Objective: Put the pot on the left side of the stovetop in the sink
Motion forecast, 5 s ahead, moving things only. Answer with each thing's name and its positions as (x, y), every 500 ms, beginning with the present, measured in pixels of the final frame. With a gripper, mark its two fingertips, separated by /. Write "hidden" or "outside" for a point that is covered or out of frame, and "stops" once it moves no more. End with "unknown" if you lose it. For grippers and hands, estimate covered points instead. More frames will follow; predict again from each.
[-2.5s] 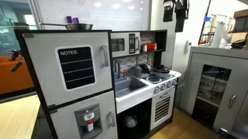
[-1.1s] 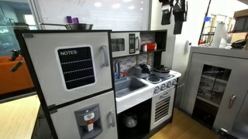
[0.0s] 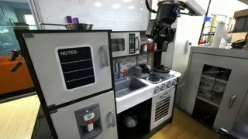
gripper: (163, 51)/(151, 50) (161, 53)/(149, 52) (162, 54)/(150, 54) (161, 53)/(150, 53) (161, 53)/(150, 53) (161, 53)/(150, 53) (161, 54)/(150, 54) (161, 59)/(149, 59) (158, 62)/(146, 63) (157, 62)/(145, 63) (154, 61)/(143, 62)

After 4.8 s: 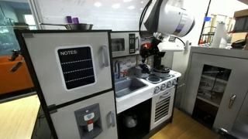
gripper: (155, 61)/(144, 62) (155, 61)/(144, 63) (155, 64)/(145, 65) (154, 68)/(143, 69) (153, 68)/(143, 69) stops

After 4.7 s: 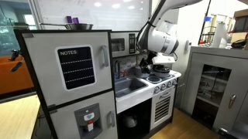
gray lidded pot with black handle: (142, 71) (142, 71) (142, 71) (142, 71) (142, 71) (142, 71) (142, 71) (144, 72) (145, 73) (147, 74) (149, 74)
gripper: (153, 69)/(143, 70) (153, 70)/(143, 72) (153, 71)/(143, 73) (152, 69)/(142, 71) (150, 70)/(143, 71) (149, 70)/(145, 71) (149, 70)/(145, 71) (150, 72)/(146, 72) (152, 72)/(148, 73) (154, 74)/(150, 74) (157, 75)/(153, 76)

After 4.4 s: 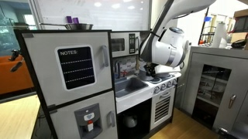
gray lidded pot with black handle: (146, 74) (148, 74) (150, 75) (152, 75) (150, 73) (145, 72) (136, 71) (134, 70) (136, 73) (133, 76) (129, 77)
gripper: (153, 73)/(149, 74) (156, 75)/(152, 75) (159, 75)/(154, 76) (159, 73)/(155, 73) (159, 71)/(156, 72) (156, 67)/(153, 69) (147, 66)/(145, 69) (146, 64)/(144, 67) (148, 69)/(147, 71) (145, 72)/(144, 74) (141, 73)/(140, 75)

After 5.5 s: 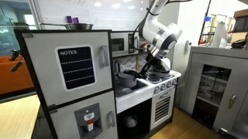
gray lidded pot with black handle: (129, 79) (130, 81) (129, 83) (128, 84) (128, 85) stops
gripper: (141, 76)/(140, 78) (142, 78)/(141, 80) (141, 80)/(140, 82) (141, 82)/(140, 84) (141, 85)/(140, 87) (141, 84)/(139, 87) (142, 82)/(139, 87) (142, 78)/(139, 84) (145, 77)/(142, 82) (151, 76)/(148, 82) (156, 77)/(150, 82)

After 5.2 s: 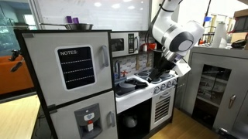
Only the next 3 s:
gripper: (157, 78)/(150, 82) (158, 78)/(149, 80) (158, 78)/(149, 81) (162, 81)/(155, 87) (163, 80)/(159, 87) (163, 77)/(162, 86) (163, 74)/(163, 84)

